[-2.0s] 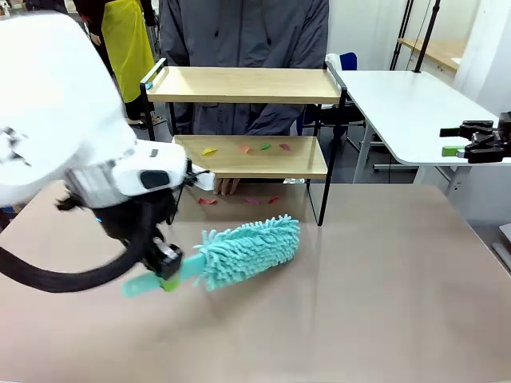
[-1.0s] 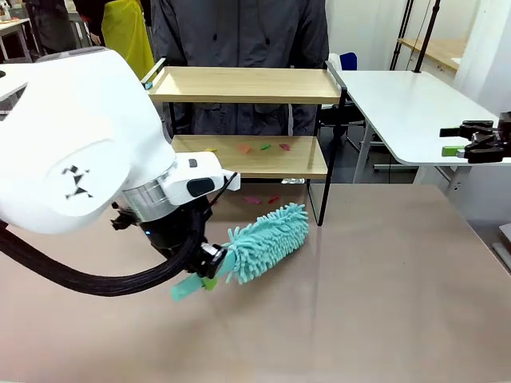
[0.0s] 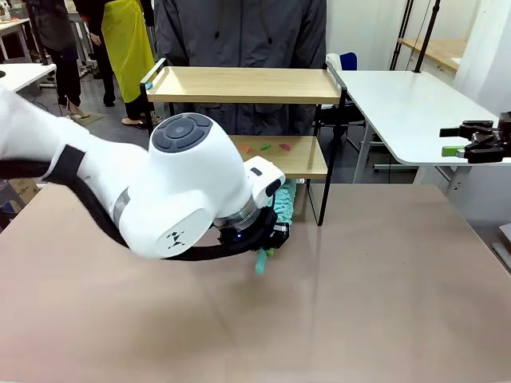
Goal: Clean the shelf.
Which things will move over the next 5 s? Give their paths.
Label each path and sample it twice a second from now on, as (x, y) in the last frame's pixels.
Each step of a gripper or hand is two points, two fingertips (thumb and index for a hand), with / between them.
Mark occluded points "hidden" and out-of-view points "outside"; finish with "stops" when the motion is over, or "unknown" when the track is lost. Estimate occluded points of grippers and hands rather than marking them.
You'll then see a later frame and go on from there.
turquoise duster: (276, 214) (289, 204) (294, 212) (292, 215) (260, 209) (195, 205) (179, 202) (185, 199) (202, 209) (206, 214) (187, 219)
robot's left gripper: (274, 254)/(268, 254) (291, 236)/(285, 236) (307, 256)/(302, 256) (306, 259)/(301, 259) (271, 251)/(266, 252) (197, 247)/(192, 247) (173, 239)/(167, 239) (180, 236)/(175, 235) (186, 238)/(181, 237) (168, 245)/(164, 243) (115, 241)/(113, 238)

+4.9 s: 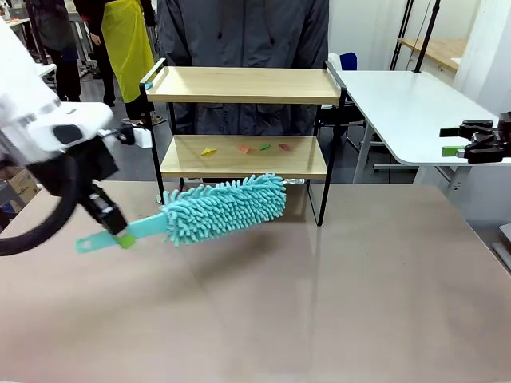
turquoise duster: (200, 214) (136, 238) (124, 270) (121, 263) (120, 260) (120, 260) (120, 260) (133, 252) (155, 239) (198, 214) (261, 180)
person's hand: outside outside outside outside outside (239, 125)/(246, 134) (217, 131)/(218, 141) (208, 133)/(207, 144) (208, 133)/(207, 144) (208, 133)/(207, 144) (216, 131)/(217, 142)
robot's left gripper: (133, 243)/(130, 240) (44, 227)/(45, 221) (30, 246)/(32, 240) (22, 238)/(25, 231) (23, 238)/(25, 232) (23, 238)/(26, 232) (23, 238)/(26, 232) (23, 238)/(26, 232) (23, 238)/(26, 232) (117, 222)/(116, 217) (206, 215)/(202, 211)

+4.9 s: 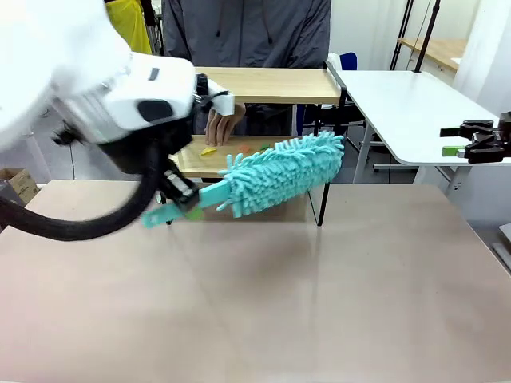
turquoise duster: (259, 180) (271, 177) (282, 165) (292, 151) (297, 150) (298, 154) (272, 149) (215, 146) (177, 146) (183, 144) (206, 154)
yellow paper scrap: (208, 152) hidden hidden hidden hidden hidden (208, 152) (170, 172) (129, 200) (120, 221) (116, 229)
orange paper scrap: (244, 148) (244, 148) hidden hidden hidden hidden hidden hidden (145, 193) (139, 206) (137, 211)
green paper scrap: (265, 147) (265, 147) (265, 147) hidden hidden hidden hidden hidden hidden (137, 206) (137, 206)
person's hand: (208, 133)/(207, 144) (252, 123)/(258, 134) outside outside outside outside outside outside outside outside outside
robot's left gripper: (191, 215)/(188, 211) (226, 217)/(221, 214) (240, 209)/(235, 206) (273, 194)/(268, 193) (290, 189)/(285, 189) (296, 201)/(290, 201) (282, 191)/(276, 191) (218, 192)/(212, 192) (153, 191)/(147, 190) (164, 189)/(158, 188) (189, 188)/(182, 186)

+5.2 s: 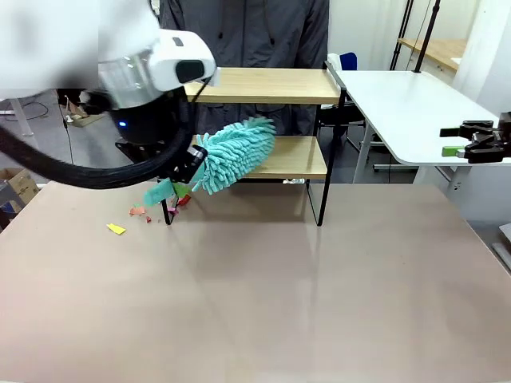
turquoise duster: (220, 161) (164, 212) (92, 239) (89, 240) (86, 241) (98, 236) (159, 210) (229, 202) (249, 193) (256, 190) (256, 191)
robot's left gripper: (185, 193)/(179, 190) (100, 223)/(97, 219) outside outside outside outside (39, 199)/(40, 195) (144, 216)/(145, 212) (169, 207)/(170, 203) stops
robot's right gripper: (442, 135)/(445, 151) (442, 135)/(445, 151) (442, 135)/(445, 151) (442, 135)/(445, 151) (442, 135)/(445, 151) (442, 134)/(445, 150) (444, 94)/(461, 111) (419, 93)/(440, 109) (409, 101)/(427, 115) (392, 128)/(405, 146) (363, 159)/(371, 178)

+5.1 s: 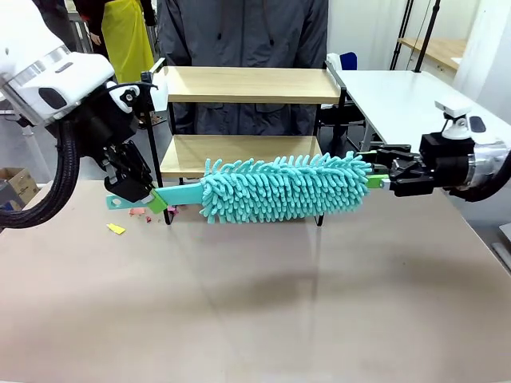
turquoise duster: (256, 191) (256, 191) (256, 191) (255, 192) (255, 192) (255, 191) (255, 191) (256, 191) (258, 188) (304, 64) (385, 32)
robot's left gripper: (166, 208)/(166, 204) (165, 208)/(166, 204) (165, 208)/(166, 204) (165, 208)/(165, 204) (164, 208)/(165, 204) (162, 209)/(163, 197) (142, 170)/(144, 153) (59, 144)/(60, 133) (36, 150)/(31, 139) stops
robot's right gripper: (358, 161)/(366, 180) (334, 166)/(344, 184) (316, 176)/(326, 192) (314, 182)/(318, 191) (314, 189)/(316, 193) (314, 189)/(316, 192) (314, 189)/(316, 193) (314, 189)/(316, 193) (315, 189)/(317, 192) (354, 98)/(355, 101) outside

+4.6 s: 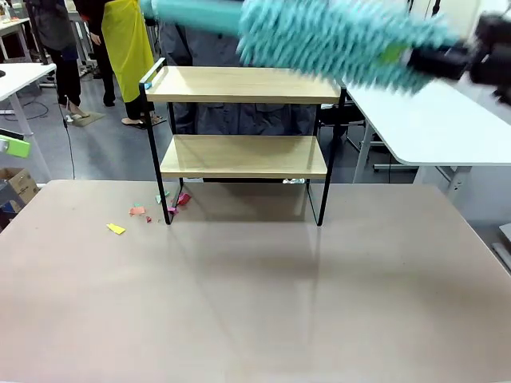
turquoise duster: (315, 34) (402, 32) (471, 44) (467, 97) (458, 116) (458, 116) (458, 116) (458, 116) (457, 117) (456, 116) (458, 113)
person's hand: outside outside outside outside outside outside (413, 109)/(402, 130) (427, 88)/(407, 109) (429, 84)/(407, 104) (423, 84)/(405, 103) (419, 83)/(406, 102)
robot's right gripper: (372, 63)/(372, 67) (468, 4)/(464, 5) outside (504, 117)/(498, 117) (496, 127)/(490, 127) (496, 127)/(490, 127) (496, 127)/(490, 127) (496, 127)/(490, 127) outside/(482, 127) outside/(487, 118) outside

